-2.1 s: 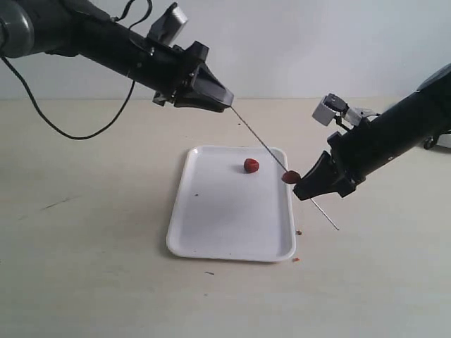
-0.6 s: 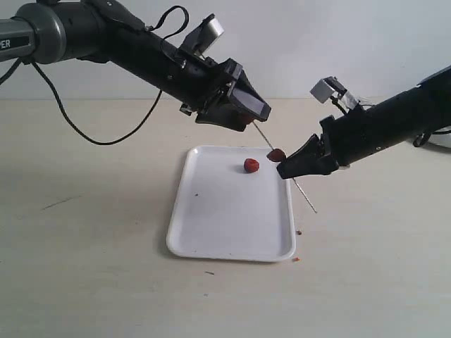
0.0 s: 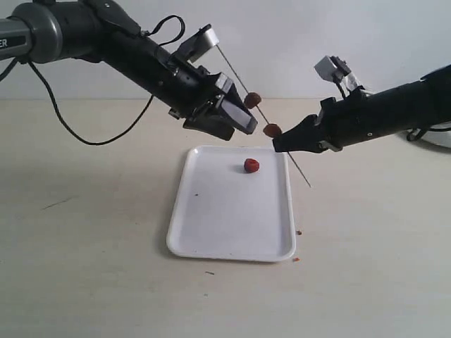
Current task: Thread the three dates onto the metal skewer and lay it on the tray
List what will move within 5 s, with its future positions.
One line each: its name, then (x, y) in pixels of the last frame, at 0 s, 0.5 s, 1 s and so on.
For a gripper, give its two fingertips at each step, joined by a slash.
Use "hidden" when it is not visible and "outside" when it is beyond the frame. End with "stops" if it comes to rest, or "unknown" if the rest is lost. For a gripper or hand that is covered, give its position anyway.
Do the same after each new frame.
thin metal skewer: (261, 113) (308, 114) (321, 114) (321, 114) (321, 114) (321, 114) (320, 119) (316, 143) (309, 149) (303, 142) (303, 142)
dark red date: (272, 130) (315, 129) (327, 129) (327, 129) (327, 129) (327, 129) (327, 134) (327, 156) (322, 164) (319, 160) (319, 160)
dark red date: (252, 100) (301, 103) (314, 102) (314, 102) (314, 102) (314, 102) (312, 107) (305, 131) (297, 138) (292, 132) (292, 132)
dark red date: (252, 165) (252, 165) (252, 165) hidden hidden hidden hidden hidden (230, 68) (227, 68) (221, 70)
robot's left gripper: (233, 138)/(256, 131) (224, 137)/(250, 153) (233, 140)/(252, 162) (239, 149)/(256, 172) (240, 151)/(256, 174) (243, 158)/(256, 175) (243, 163)/(252, 175) (242, 122)/(255, 124) (230, 70)/(239, 61) (225, 69)/(234, 59) (219, 73)/(229, 65)
robot's right gripper: (273, 145)/(274, 145) (323, 143)/(324, 143) (326, 143)/(326, 143) (325, 143)/(326, 143) (325, 143)/(326, 143) (325, 143)/(326, 143) (325, 143)/(326, 143) (329, 174)/(329, 174) (325, 180)/(325, 180) (323, 175)/(323, 175) (322, 174)/(323, 174)

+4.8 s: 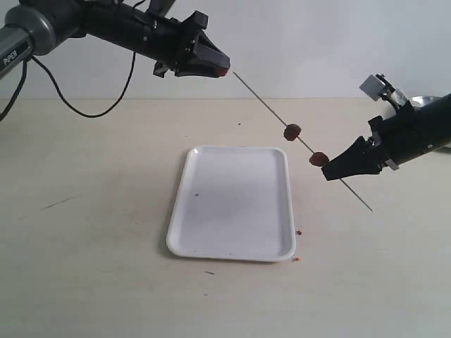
thin metal skewer: (303, 142) (303, 142) (303, 135) (298, 115) (296, 103) (297, 102) (267, 123) (226, 156) (229, 182) (229, 196) (231, 202)
dark red date: (319, 160) (319, 160) (314, 150) (310, 134) (309, 126) (309, 125) (274, 138) (228, 159) hidden hidden hidden
dark red date: (292, 132) (292, 132) (289, 121) (292, 109) (298, 106) (302, 110) (269, 127) (225, 151) hidden hidden hidden
dark red date: (221, 70) (221, 70) (241, 76) (272, 88) (289, 96) (293, 99) (262, 118) (223, 143) hidden hidden hidden
robot's left gripper: (219, 73)/(229, 64) (220, 73)/(230, 65) (238, 78)/(248, 70) (272, 89)/(284, 83) (286, 95)/(300, 89) (265, 95)/(291, 83) (205, 55)/(205, 55) (170, 11)/(170, 11) (129, 31)/(129, 31) (105, 30)/(106, 30) (54, 12)/(55, 13)
robot's right gripper: (322, 174)/(323, 174) (322, 174)/(323, 174) (320, 169)/(320, 169) (312, 149)/(312, 149) (308, 137)/(309, 137) (310, 140)/(310, 140) (272, 153)/(272, 154) (212, 178)/(213, 178) (224, 205)/(225, 205) (214, 218)/(225, 222) (204, 219)/(229, 228)

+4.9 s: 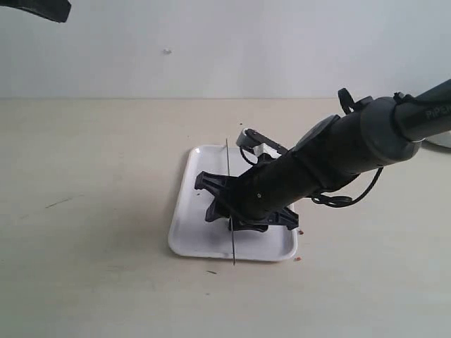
thin metal skewer: (230, 201) (231, 204) (238, 203) (239, 203) (237, 203) (231, 205) (224, 207) stops
dark red date: hidden hidden (240, 211) (240, 211) (238, 211) (232, 213) (225, 216) stops
dark red date: hidden hidden (240, 197) (240, 197) (237, 198) (231, 200) (224, 202) stops
dark red date: hidden hidden hidden (237, 185) (235, 186) (228, 187) (221, 189) stops
robot's left gripper: (65, 14)/(66, 14) (27, 6)/(28, 6) outside outside outside outside outside outside outside stops
robot's right gripper: (204, 218)/(228, 228) (205, 220)/(230, 228) (227, 209)/(252, 217) (264, 143)/(270, 143) (366, 45)/(366, 45) (434, 78)/(435, 78) (432, 87)/(433, 86) (432, 87)/(433, 86) (432, 87)/(433, 86) (432, 87)/(433, 87) outside

